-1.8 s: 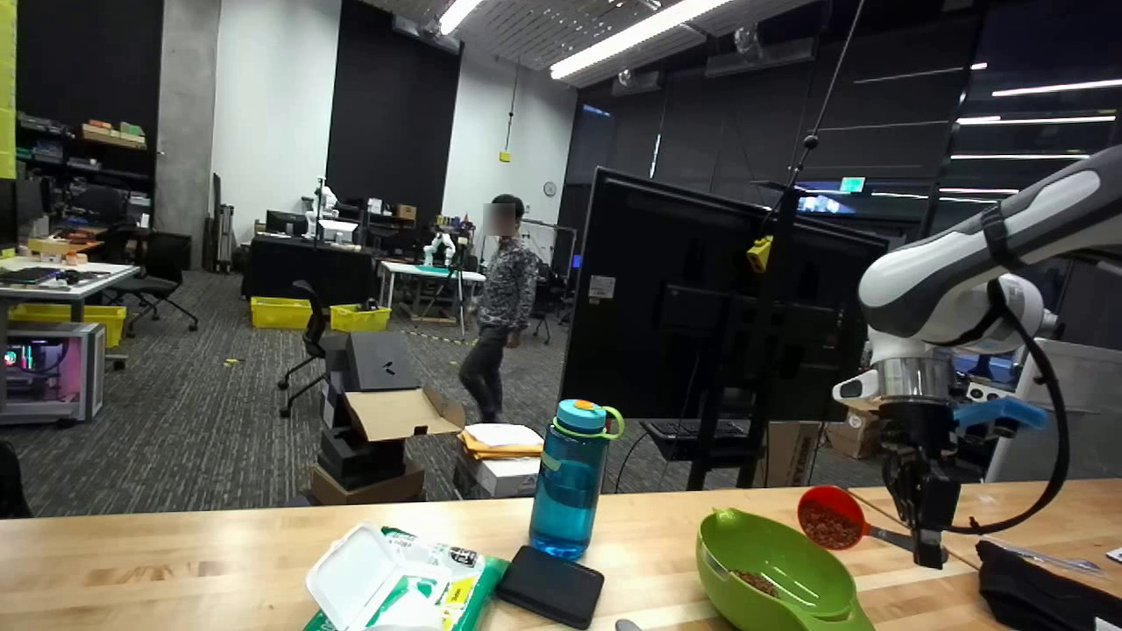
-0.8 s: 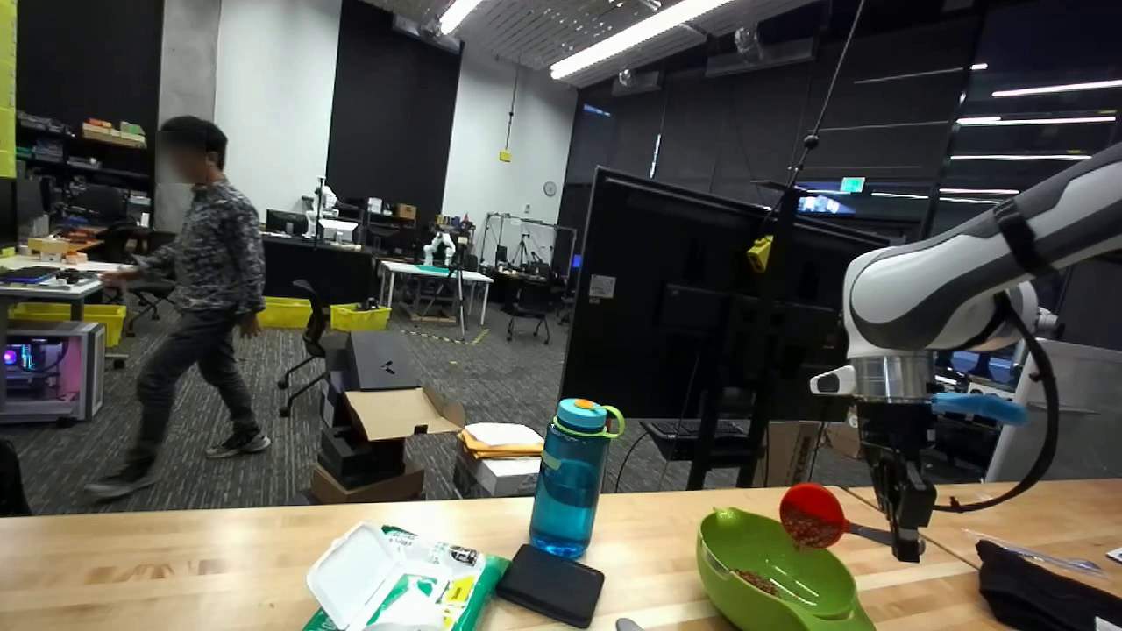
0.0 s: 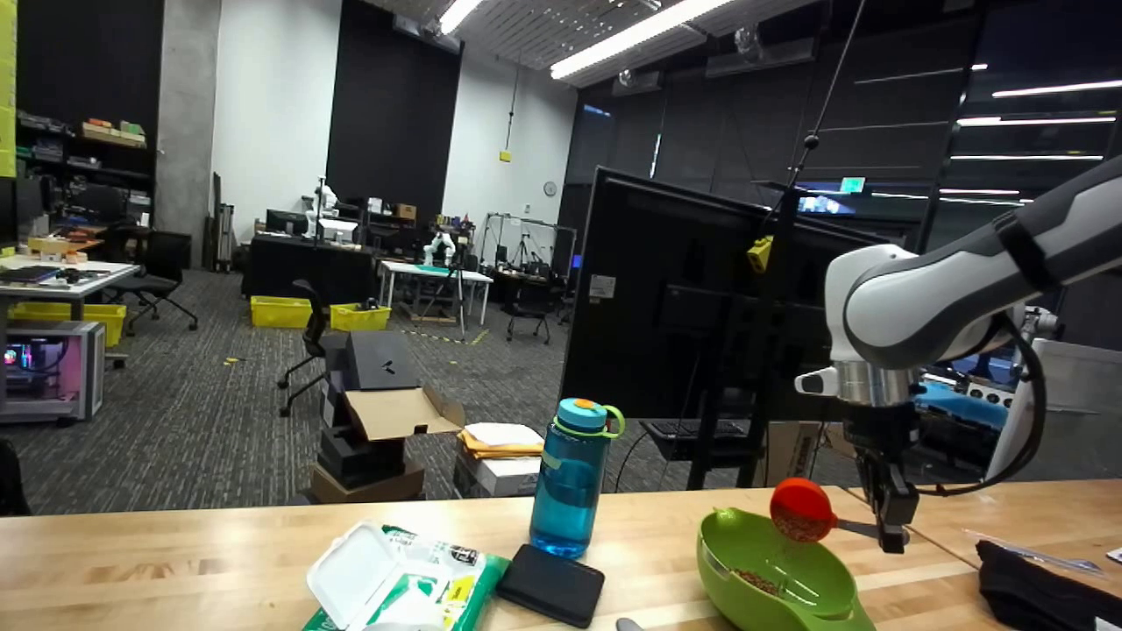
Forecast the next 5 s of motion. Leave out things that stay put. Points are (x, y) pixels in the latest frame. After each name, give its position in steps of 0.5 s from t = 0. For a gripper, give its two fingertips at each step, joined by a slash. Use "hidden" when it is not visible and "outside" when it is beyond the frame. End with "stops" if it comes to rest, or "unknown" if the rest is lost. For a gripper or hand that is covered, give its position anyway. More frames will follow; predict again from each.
red measuring cup with metal handle: (819, 515) (825, 513) (832, 511) (839, 507) (838, 503) (836, 500) (841, 496) (857, 487) (891, 478) (921, 486) (928, 512)
gripper: (889, 550)/(890, 551) (899, 548)/(901, 550) (908, 544)/(910, 547) (916, 535)/(917, 538) (915, 532)/(916, 535) (912, 527)/(913, 530) (914, 533)/(916, 536) (928, 533)/(928, 536) (960, 533)/(960, 535) (1003, 540)/(1003, 540) (1013, 573)/(1013, 573)

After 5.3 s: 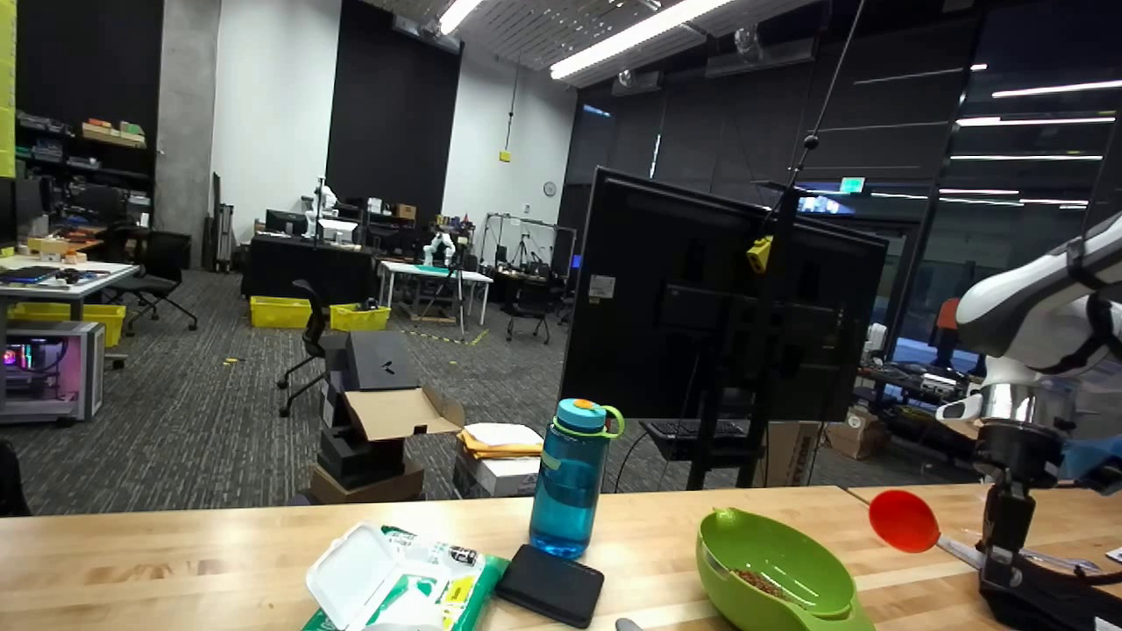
red measuring cup with metal handle: (917, 529) (900, 551) (902, 569) (905, 588) (908, 606) stops
gripper: (995, 587)/(996, 587) (970, 605)/(971, 605) (971, 629)/(971, 628) outside outside/(974, 617) (954, 599)/(975, 571) (960, 559)/(988, 540) (989, 552)/(1022, 546) (1036, 561)/(1078, 570) (1075, 588)/outside (1018, 625)/outside

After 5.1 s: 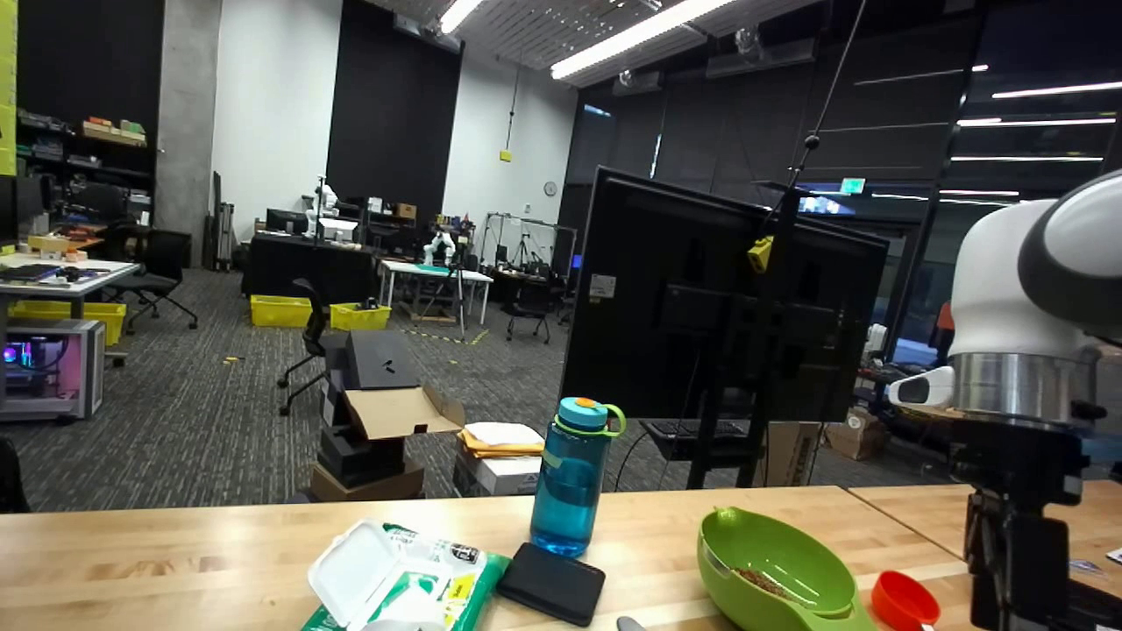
metal spatula with wooden handle: (631, 627) (631, 627) (631, 627) (631, 627) (631, 627) (631, 627) (608, 627) (605, 627) (604, 629) (609, 629) (726, 621)

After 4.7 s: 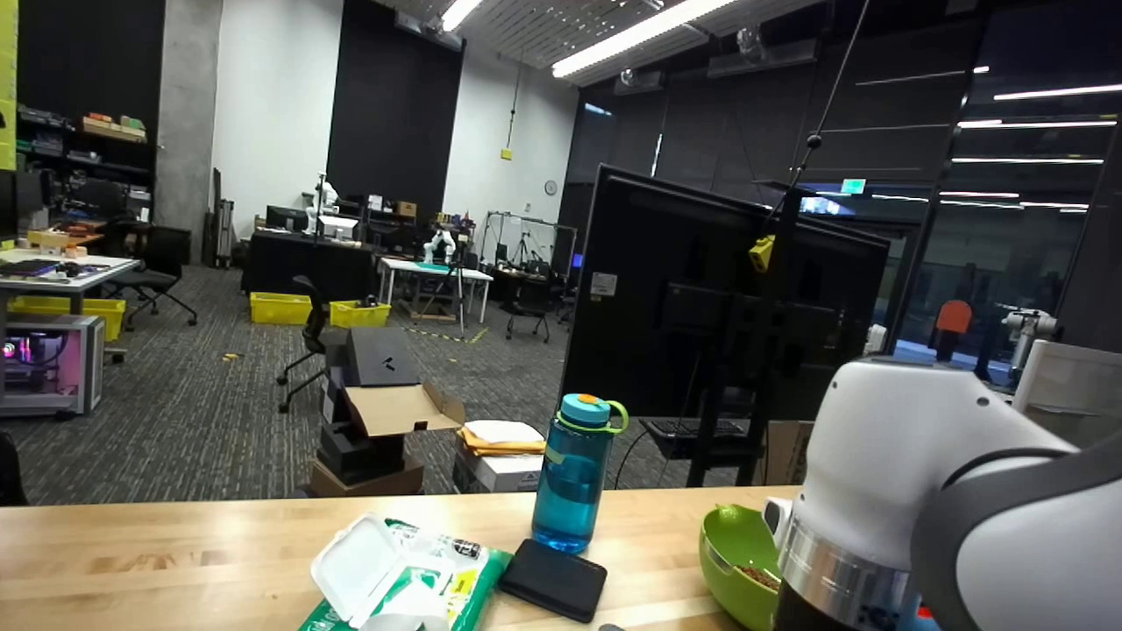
metal spatula with wooden handle: (612, 629) (775, 615) (827, 585) (861, 565) (889, 574) (900, 582) (881, 585) (874, 584) stops
gripper: outside outside outside (941, 618)/(934, 629) (978, 622)/outside (980, 622)/outside (945, 609)/(948, 619) (934, 599)/(939, 609) (912, 597)/(919, 608) (907, 596)/(917, 610) (893, 564)/(914, 593)

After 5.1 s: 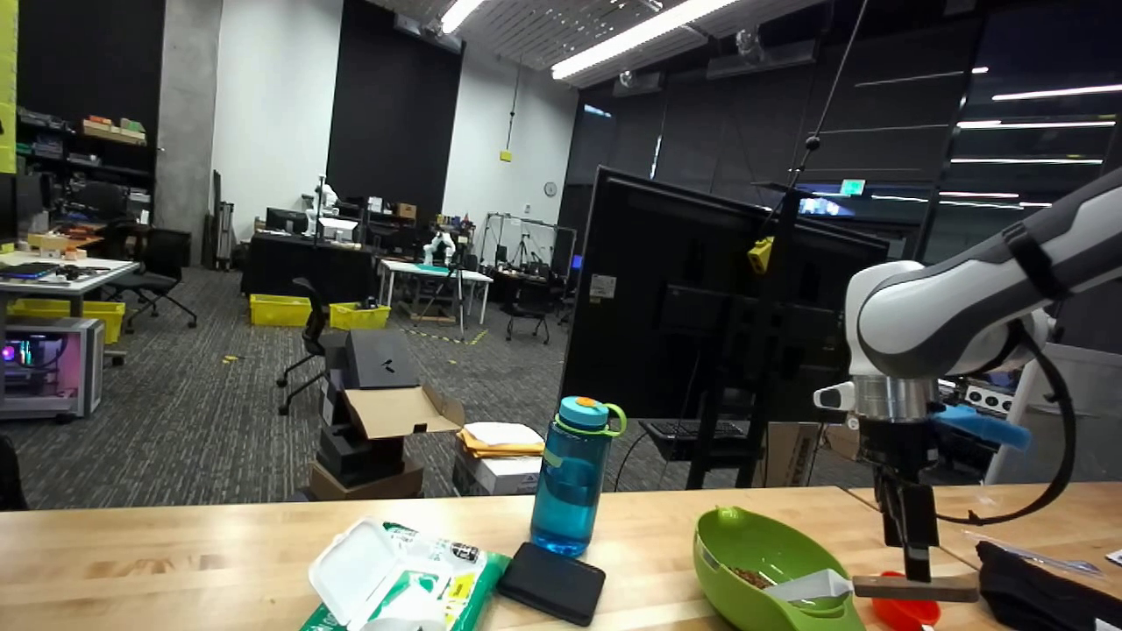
gripper: (894, 550)/(917, 581) (926, 519)/(942, 546) (958, 514)/(970, 538) (987, 504)/(997, 526) (1007, 493)/(1018, 514) (1018, 486)/(1035, 507) (1043, 482)/(1063, 505) (1042, 492)/(1061, 514) (1059, 510)/(1078, 532) (1081, 535)/(1104, 557) (1096, 564)/outside

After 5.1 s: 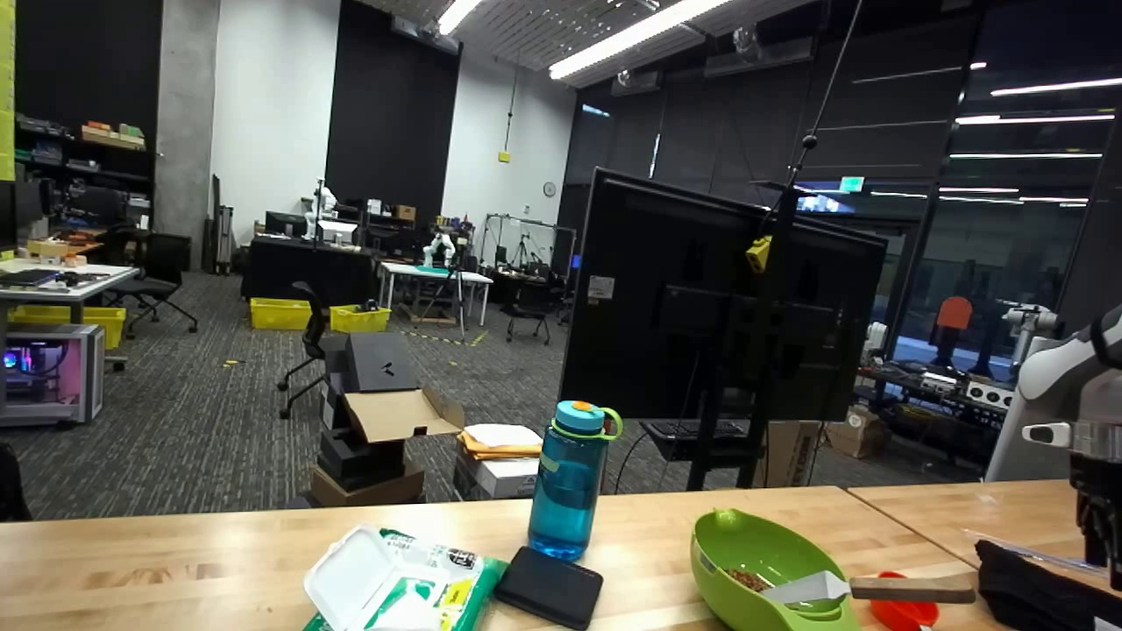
gripper: (1096, 567)/outside (1089, 576)/(1115, 602) (1085, 591)/(1110, 617) (1087, 602)/(1113, 629) (1090, 607)/(1112, 629) (1087, 603)/(1106, 623) (1087, 603)/(1099, 617) (1092, 608)/(1098, 615) (1096, 608)/(1099, 611) (1094, 607)/(1097, 610) (1075, 585)/(1077, 587)

